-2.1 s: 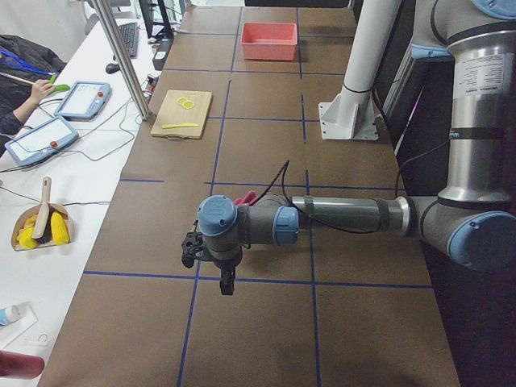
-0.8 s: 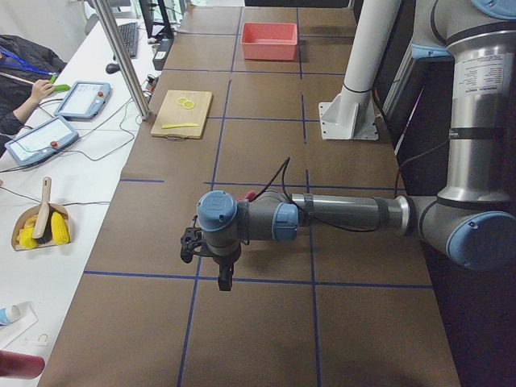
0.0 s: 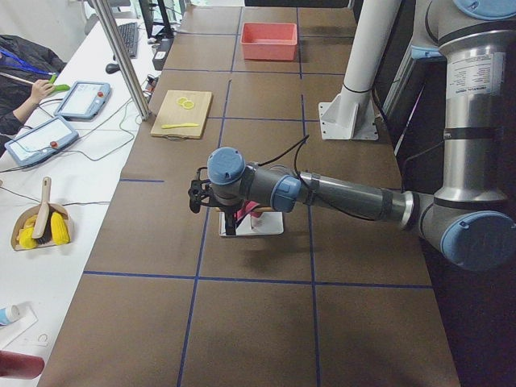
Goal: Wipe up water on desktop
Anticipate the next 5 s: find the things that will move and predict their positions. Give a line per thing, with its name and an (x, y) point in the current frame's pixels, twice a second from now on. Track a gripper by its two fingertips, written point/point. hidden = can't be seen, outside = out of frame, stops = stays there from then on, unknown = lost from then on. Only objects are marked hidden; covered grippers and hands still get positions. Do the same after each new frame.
pink and grey cloth: (244, 214) (244, 214) (244, 214) (244, 214) (244, 214) (243, 215) (241, 214) (240, 211) (231, 181) (222, 149) (218, 125)
robot's left gripper: (232, 230)/(233, 203) (241, 223)/(238, 198) (244, 223)/(241, 198) (248, 219)/(245, 196) (249, 219)/(247, 202) (248, 219)/(246, 205) (244, 214)/(243, 212) (241, 208)/(240, 206) (230, 175)/(229, 174) (216, 138)/(215, 137) (218, 115)/(218, 114)
robot's right gripper: (262, 1)/outside (262, 1)/outside (262, 1)/outside (262, 1)/outside (262, 1)/outside (262, 1)/outside (262, 1)/outside (261, 1)/outside outside outside (237, 4)/(234, 0)

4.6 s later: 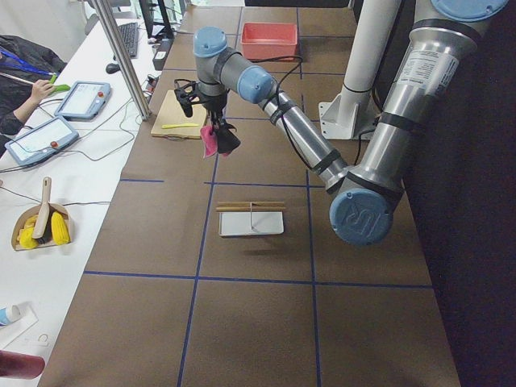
pink and grey cloth: (219, 140) (217, 119) (218, 108) (222, 98) (235, 90) (244, 84) (250, 81) (254, 80) stops
robot's left gripper: (216, 131)/(216, 130) (217, 111)/(217, 109) (216, 102)/(216, 101) (221, 90)/(221, 88) (235, 86)/(234, 84) (241, 79)/(241, 78) (248, 76)/(247, 75) (250, 77)/(249, 76) (250, 78)/(249, 77) (250, 81)/(249, 77) (252, 88)/(246, 70)
robot's right gripper: outside (234, 9)/(231, 5) (231, 32)/(226, 27) (238, 51)/(230, 45) (253, 74)/(242, 65) (260, 82)/(249, 73) (263, 84)/(251, 75) (264, 85)/(252, 77) (259, 84)/(256, 81) stops

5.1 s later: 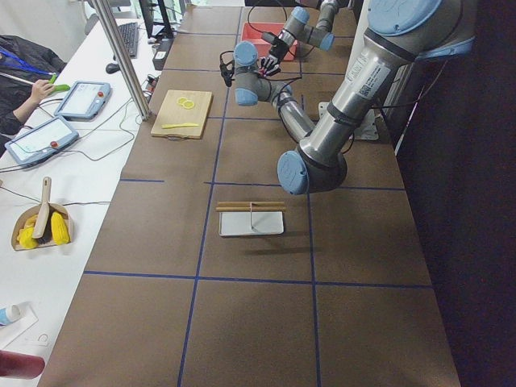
pink and grey cloth: (257, 78) (262, 75) hidden hidden hidden hidden hidden hidden hidden hidden (277, 102)
robot's left gripper: (252, 89)/(245, 69) (245, 91)/(237, 72) (238, 91)/(232, 71) (238, 105)/(237, 86) (241, 125)/(242, 108) (241, 143)/(245, 126) (241, 152)/(245, 135) (241, 160)/(245, 142) (241, 163)/(245, 146) (239, 192)/(245, 173) (226, 236)/(235, 211)
robot's right gripper: (259, 82)/(258, 82) (264, 77)/(263, 76) (265, 69)/(265, 69) (265, 61)/(264, 60) (266, 58)/(265, 58) (265, 60)/(265, 59) (263, 67)/(263, 66) (265, 79)/(264, 79) (271, 89)/(270, 89) (277, 97)/(277, 97) (281, 101)/(280, 101)

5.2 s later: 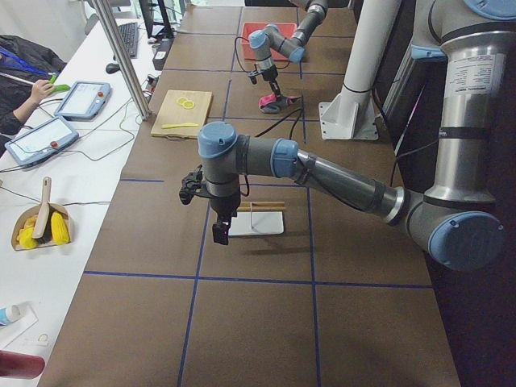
pink and grey cloth: (277, 102) (270, 94) (264, 86) (258, 78) (266, 84) (277, 91) (278, 92) (264, 82) (255, 68) (253, 46) (263, 27)
robot's left gripper: (225, 243)/(233, 218) (223, 244)/(232, 219) (223, 243)/(232, 218) (223, 246)/(232, 221) (220, 255)/(229, 229) (218, 257)/(228, 231) (217, 257)/(227, 231) (217, 256)/(226, 230) (216, 256)/(226, 230) (217, 260)/(227, 234) (222, 274)/(229, 247)
robot's right gripper: (279, 101)/(279, 101) (267, 93)/(267, 93) (259, 82)/(259, 82) (261, 73)/(261, 72) (271, 81)/(271, 81) (286, 92)/(286, 92) (284, 90)/(284, 90) (267, 79)/(267, 78) (258, 65)/(258, 64) (258, 39)/(258, 38) (265, 13)/(265, 13)

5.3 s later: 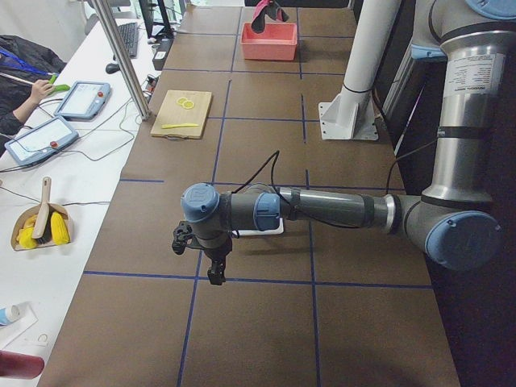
pink and grey cloth: (269, 15) (270, 25) (271, 35) (272, 43) stops
robot's right gripper: (272, 8)/(272, 7) (274, 9)/(274, 8) (271, 9)/(270, 2) (269, 5)/outside (265, 7)/(263, 0) (264, 4)/outside (263, 0)/outside stops

